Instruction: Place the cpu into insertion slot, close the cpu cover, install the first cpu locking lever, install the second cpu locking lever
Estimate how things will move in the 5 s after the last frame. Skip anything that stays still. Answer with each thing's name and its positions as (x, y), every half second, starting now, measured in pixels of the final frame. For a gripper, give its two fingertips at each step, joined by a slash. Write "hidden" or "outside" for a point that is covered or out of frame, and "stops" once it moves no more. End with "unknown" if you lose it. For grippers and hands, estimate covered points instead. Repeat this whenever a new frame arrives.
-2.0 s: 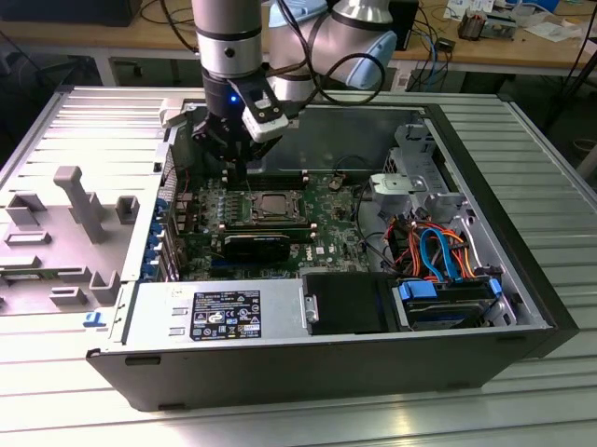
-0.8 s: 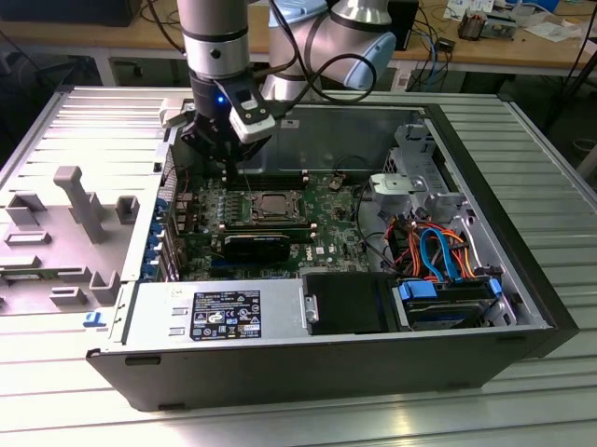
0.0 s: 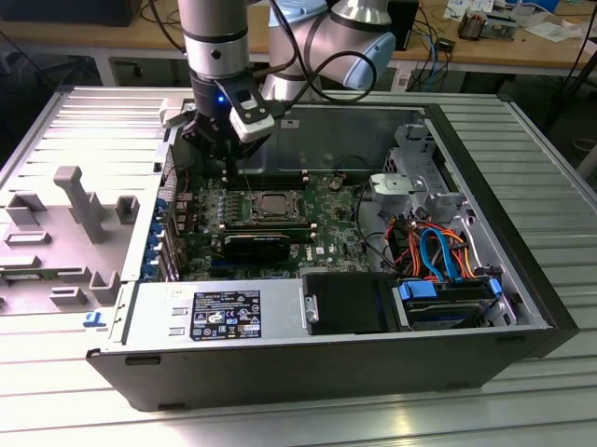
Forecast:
metal cpu locking lever: (247, 182) (247, 182) (247, 182) (248, 181) (249, 180) (252, 180) (262, 181) (269, 182) stops
gripper: (233, 176)/(232, 176) (233, 174)/(232, 174) (233, 171)/(233, 171) (235, 170)/(235, 170) (240, 170)/(239, 170) (245, 170)/(244, 170) (252, 171)/(252, 171) (256, 172)/(256, 172) stops

